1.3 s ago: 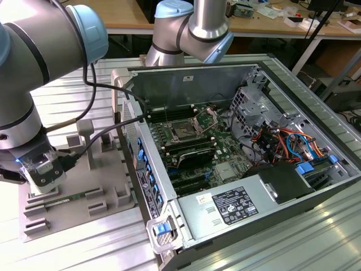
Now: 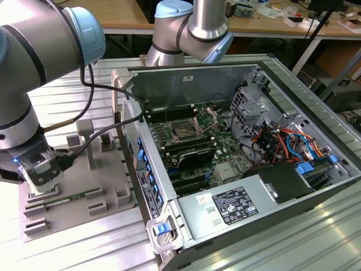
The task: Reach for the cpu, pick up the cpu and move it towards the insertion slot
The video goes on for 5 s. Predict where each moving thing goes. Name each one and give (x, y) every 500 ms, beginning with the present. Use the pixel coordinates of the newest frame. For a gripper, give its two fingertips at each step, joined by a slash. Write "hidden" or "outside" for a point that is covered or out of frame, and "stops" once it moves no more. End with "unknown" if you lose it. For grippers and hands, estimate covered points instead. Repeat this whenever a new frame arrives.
gripper: (42, 184)/(42, 184) (41, 183)/(41, 183) (40, 184)/(39, 184) (40, 184)/(39, 184) (40, 184)/(39, 184) (48, 182)/(30, 186) (53, 180)/(25, 187) stops

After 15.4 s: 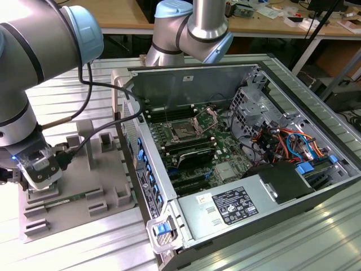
silver square CPU: (40, 185) (40, 185) (40, 184) (39, 184) (39, 183) (39, 182) (39, 182) (38, 181) stops
gripper: (52, 178)/(28, 184) (52, 178)/(27, 184) (52, 177)/(27, 184) (52, 177)/(27, 183) (51, 176)/(26, 183) (51, 176)/(26, 182) (51, 175)/(25, 181) (50, 174)/(25, 180) stops

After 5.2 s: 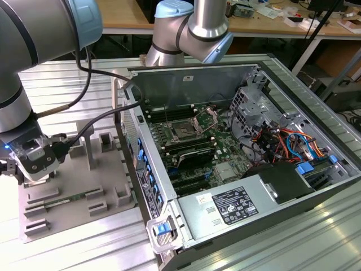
silver square CPU: (37, 178) (37, 177) (36, 177) (36, 176) (36, 176) (36, 175) (35, 174) (35, 174) (34, 173) (34, 172) (32, 170)
gripper: (49, 172)/(23, 178) (49, 171)/(23, 177) (49, 171)/(23, 177) (49, 170)/(22, 176) (48, 170)/(22, 176) (48, 169)/(21, 175) (48, 168)/(21, 174) (47, 168)/(21, 174) (47, 167)/(20, 173) (47, 166)/(20, 172) (44, 160)/(16, 166)

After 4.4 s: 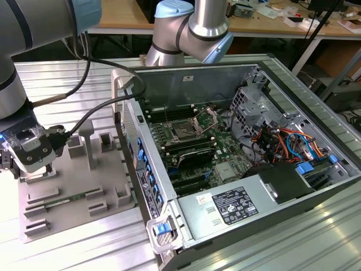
silver square CPU: (34, 172) (32, 170) (31, 168) (30, 166) (29, 164) (28, 163) (27, 162) (27, 161) (26, 160) stops
gripper: (47, 166)/(20, 172) (45, 161)/(17, 167) (44, 160)/(16, 166) (43, 159)/(15, 165) (43, 158)/(14, 164) (43, 157)/(14, 163) (42, 155)/(13, 161) (42, 154)/(12, 160) (41, 153)/(11, 159) stops

